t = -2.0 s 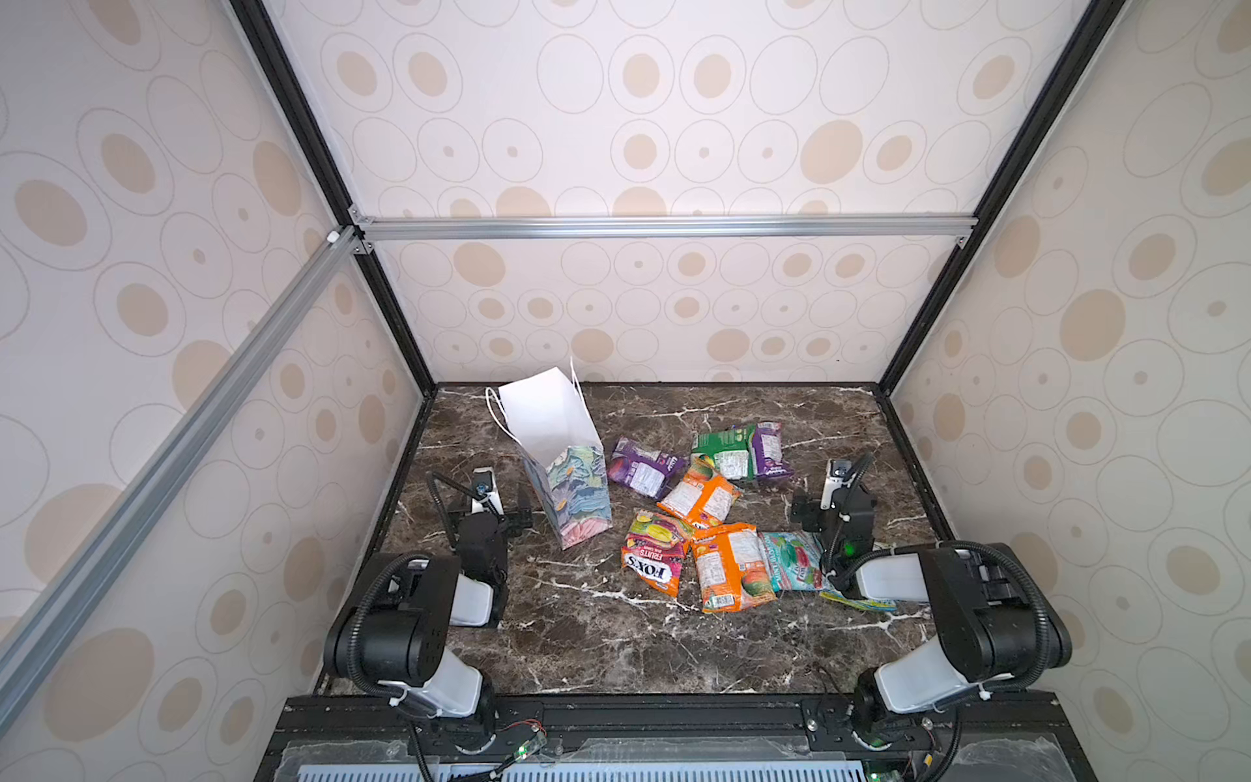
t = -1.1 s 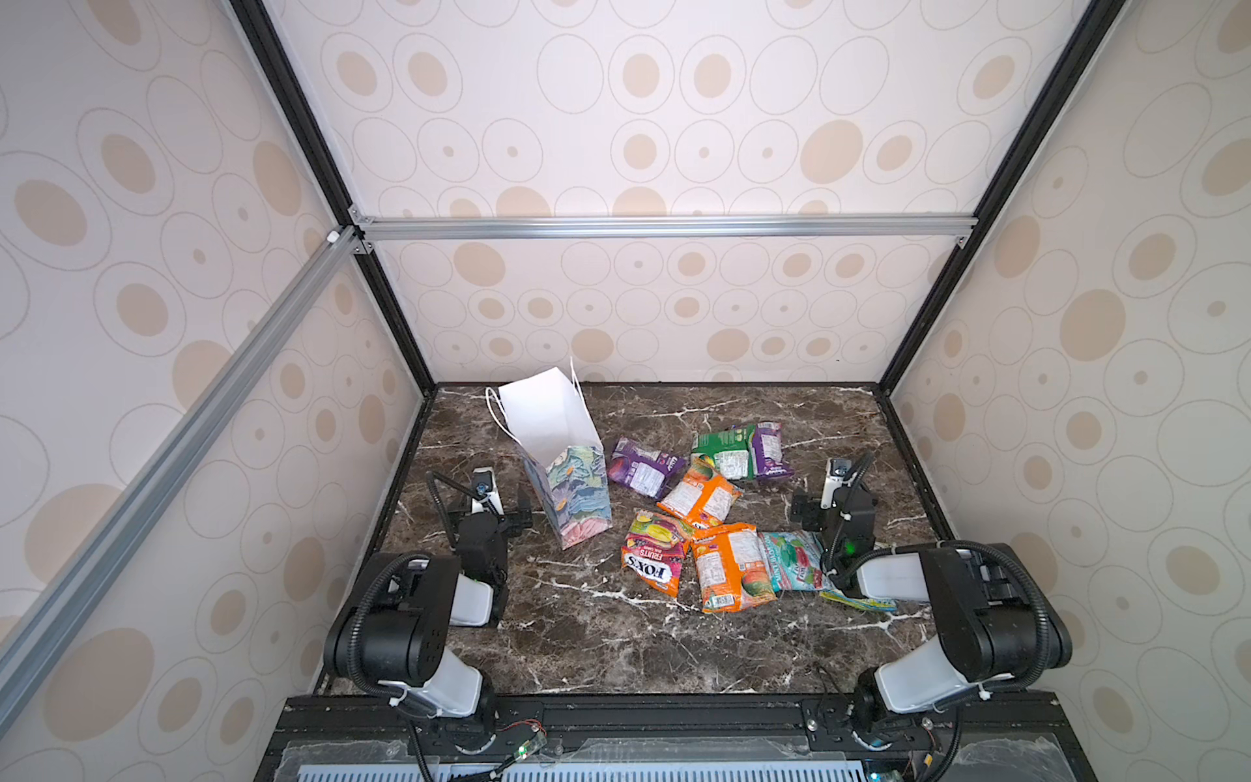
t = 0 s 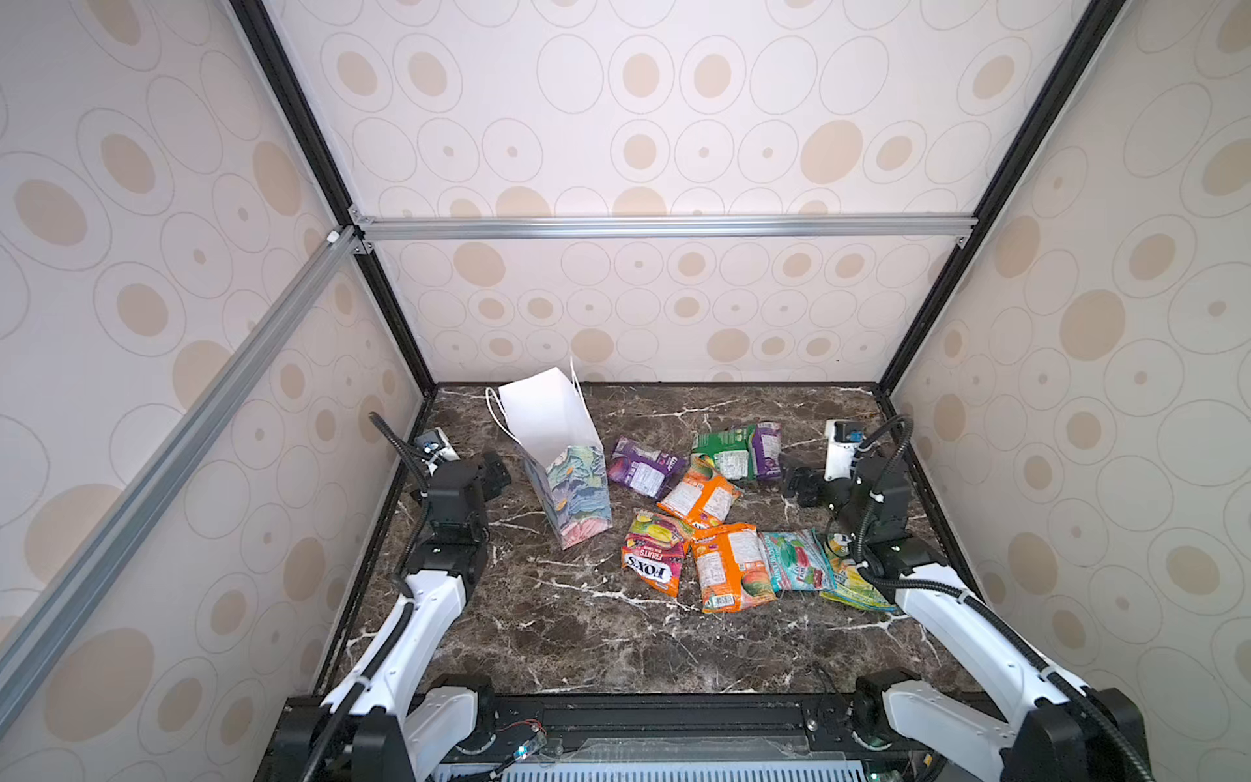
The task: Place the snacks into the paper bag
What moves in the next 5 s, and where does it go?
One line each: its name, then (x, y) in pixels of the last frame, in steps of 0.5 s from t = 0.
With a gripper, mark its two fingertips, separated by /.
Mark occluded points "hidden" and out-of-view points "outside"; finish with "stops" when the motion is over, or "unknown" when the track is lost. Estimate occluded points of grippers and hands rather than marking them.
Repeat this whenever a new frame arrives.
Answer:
patterned paper bag: (557, 457) (557, 457) (557, 457) (557, 457) (556, 464) (551, 472) (544, 480) stops
robot's left gripper: (438, 472)/(487, 448) (444, 422)/(498, 401) (457, 426)/(511, 409) (462, 427)/(516, 413) (461, 424)/(511, 414) (488, 410)/(490, 410) (494, 420)/(494, 420) (485, 419)/(485, 419) (494, 406)/(494, 406) (514, 399)/(515, 399) (520, 406)/(520, 406)
robot's right gripper: (784, 455)/(827, 452) (679, 465)/(717, 442) (566, 410)/(605, 388) (571, 388)/(578, 384) (572, 397)/(573, 396) (561, 407)/(561, 407) (565, 430)/(569, 428) (564, 437)/(592, 420) (657, 479)/(691, 460) (698, 525)/(726, 514) (683, 584)/(704, 577)

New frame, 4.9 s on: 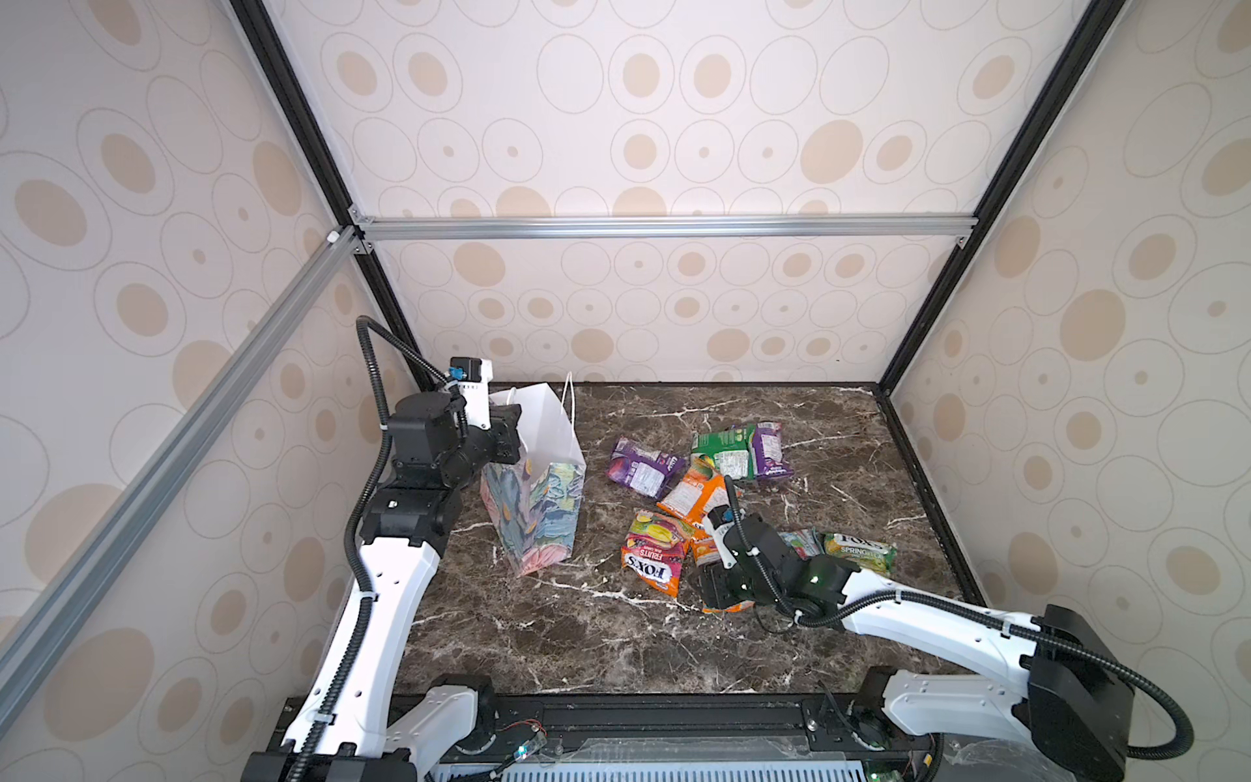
patterned paper bag: (534, 477) (561, 469) (560, 473) (559, 475) (559, 475) (559, 476) (569, 478) (577, 481) (569, 481) stops
robot's right gripper: (685, 576)/(707, 568) (664, 525)/(693, 511) (604, 438)/(641, 423) (622, 431)/(661, 418) (612, 428)/(651, 418) (611, 420)/(612, 419) (610, 417)/(610, 417) (613, 439)/(619, 436) (614, 443)/(620, 440) (609, 443)/(635, 431) (592, 425)/(617, 415)

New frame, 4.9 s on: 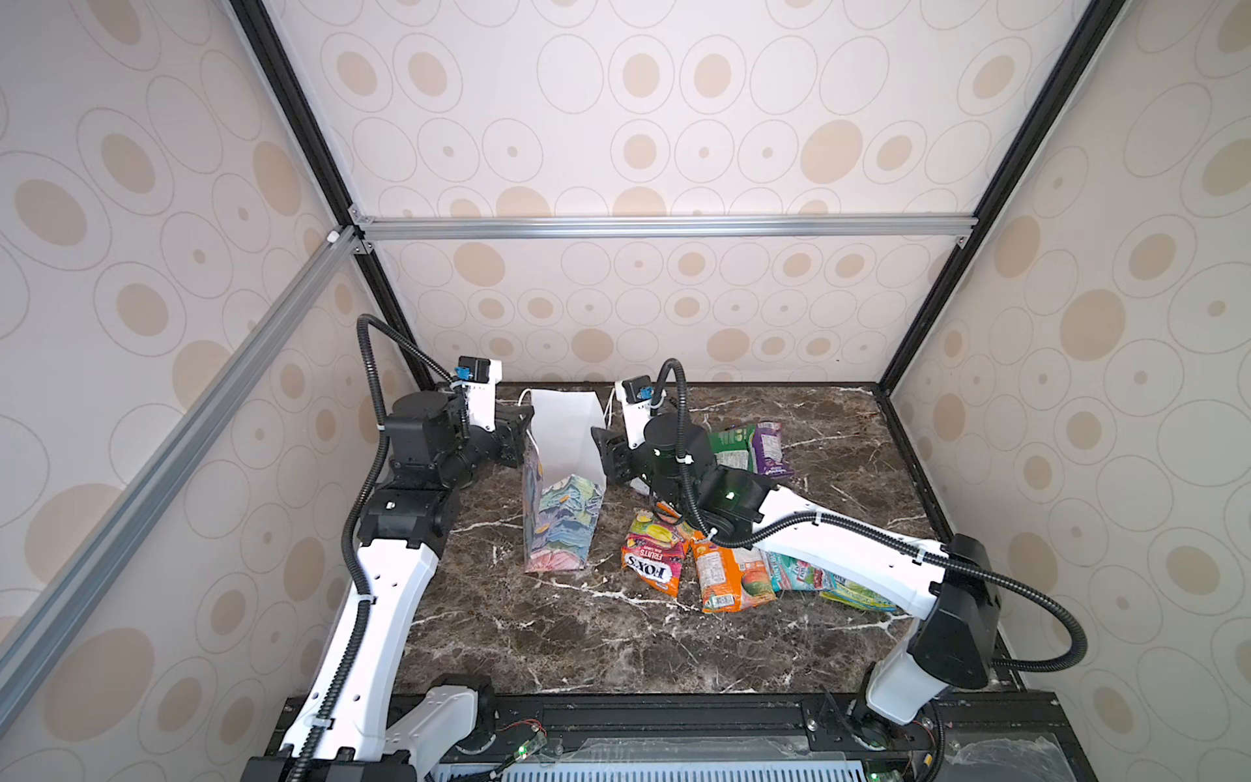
robot's right gripper: (592, 425)/(619, 415) (605, 421)/(606, 421) (596, 431)/(626, 419) (674, 481)/(705, 466) (681, 583)/(706, 574) (671, 596)/(695, 589) (661, 582)/(684, 581) (654, 581)/(677, 582) (655, 576)/(670, 578) (663, 577)/(664, 577) (667, 568)/(667, 568)

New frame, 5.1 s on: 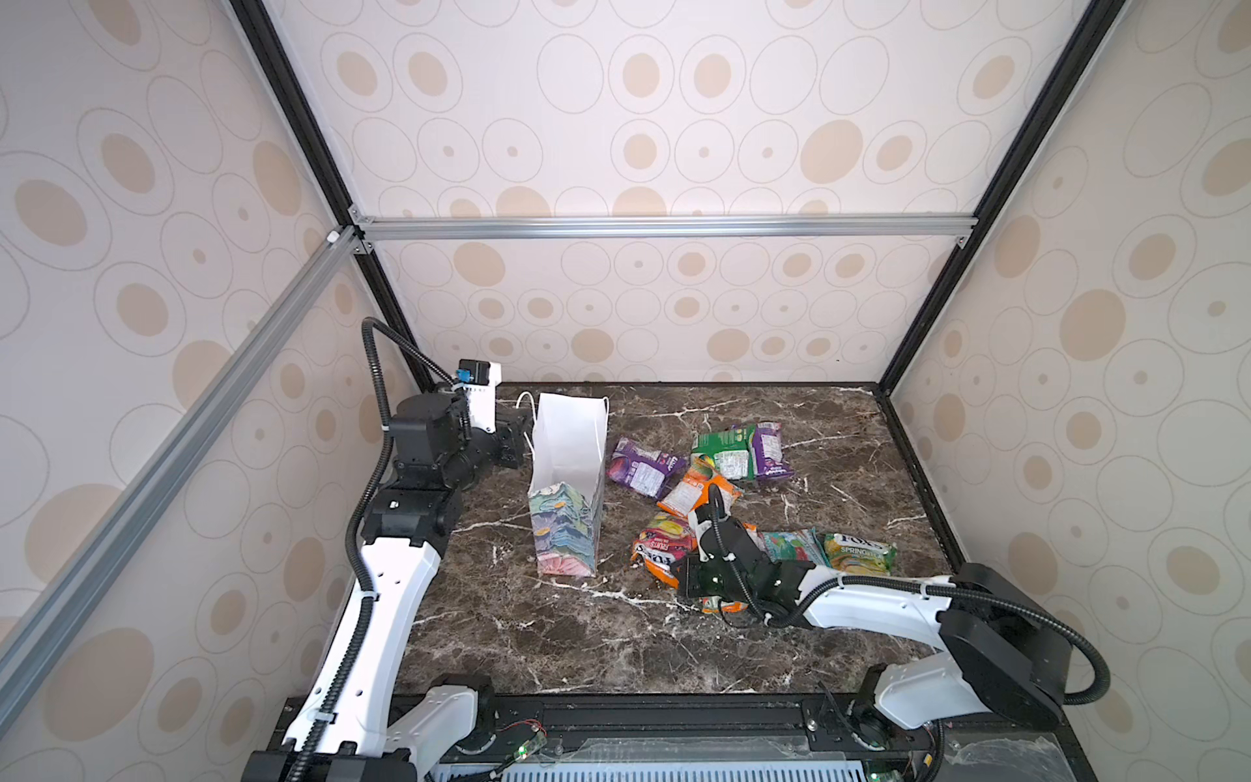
Fox's candy packet: (667, 549) (670, 546) (668, 524) (659, 482) (648, 456) (628, 424) (586, 404) (567, 394) (566, 402) (567, 412) (572, 424)
robot's right gripper: (668, 565)/(668, 565) (671, 548)/(671, 548) (670, 525)/(670, 525) (661, 474)/(661, 474) (652, 442)/(652, 442) (638, 412)/(638, 412) (585, 403)/(585, 403) (577, 378)/(577, 378) (552, 391)/(552, 391) (568, 402)/(568, 402) (569, 408)/(569, 408)

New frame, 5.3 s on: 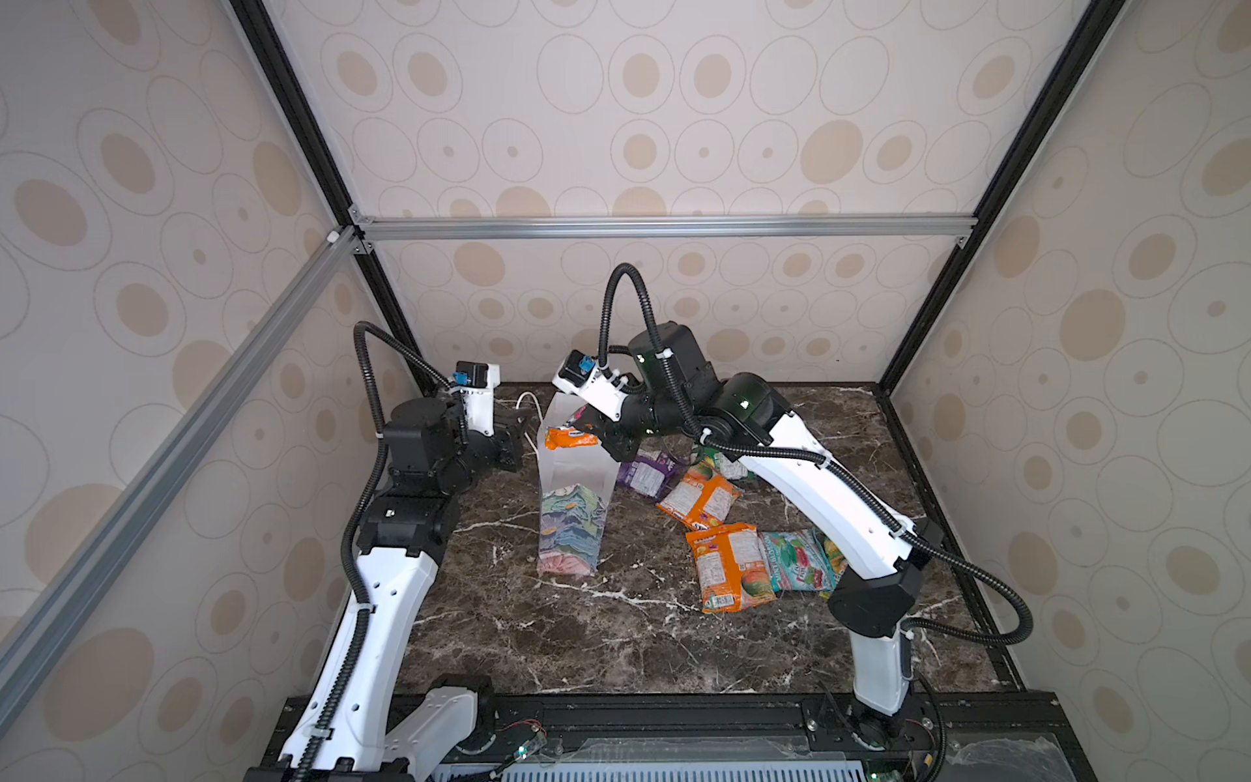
Fox's candy packet: (577, 430) (571, 461) (569, 481) (565, 499) (565, 512) stops
robot's right gripper: (572, 419)/(572, 419) (563, 450)/(563, 450) (560, 470)/(560, 468) (561, 467)/(562, 462) (551, 454)/(564, 426) (591, 468)/(619, 444) (583, 455)/(611, 436) (595, 431)/(595, 431) (592, 432)/(599, 427) (597, 430)/(597, 430) (587, 435)/(608, 420)

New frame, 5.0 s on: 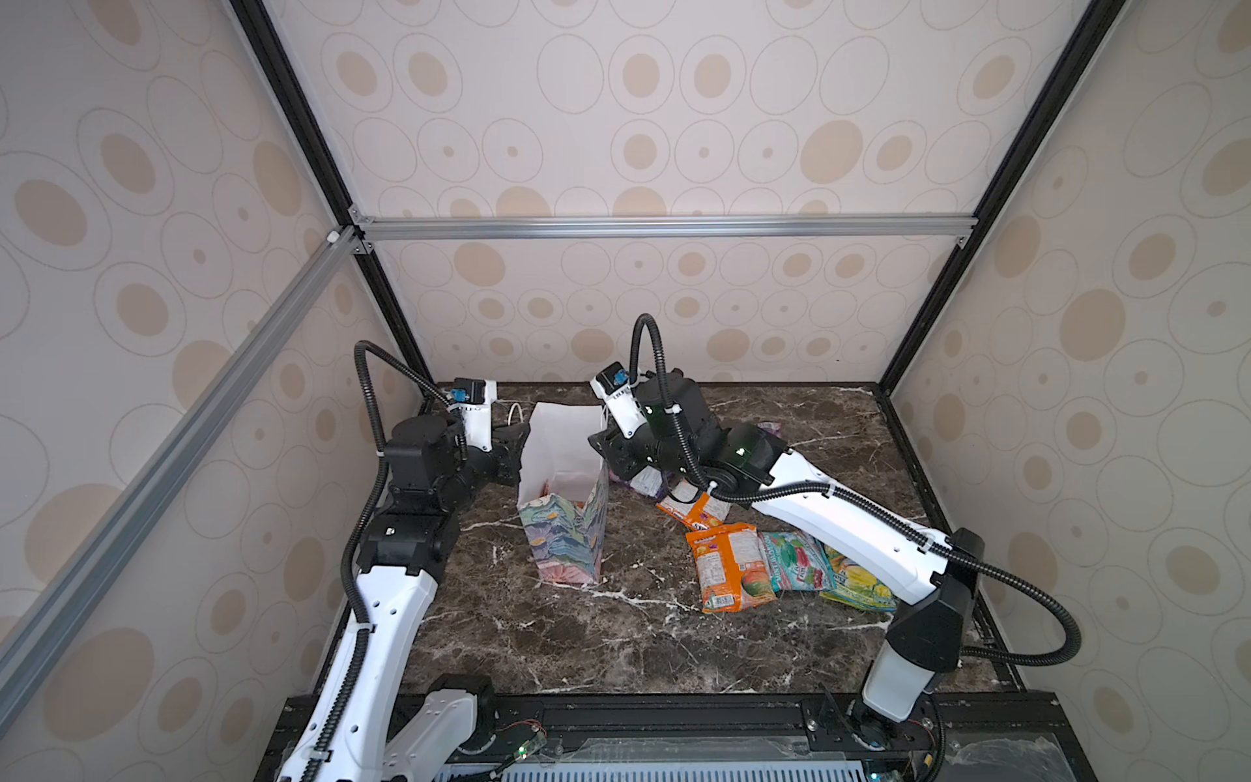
robot's right gripper: (587, 435)/(608, 420) (634, 453)/(660, 433) (701, 509)/(729, 495) (750, 528)/(779, 526) (738, 533)/(764, 535) (735, 526)/(759, 531) (736, 515)/(758, 522) (733, 514)/(752, 520) (735, 515)/(751, 520) (731, 524)/(747, 529) (737, 526)/(738, 526)

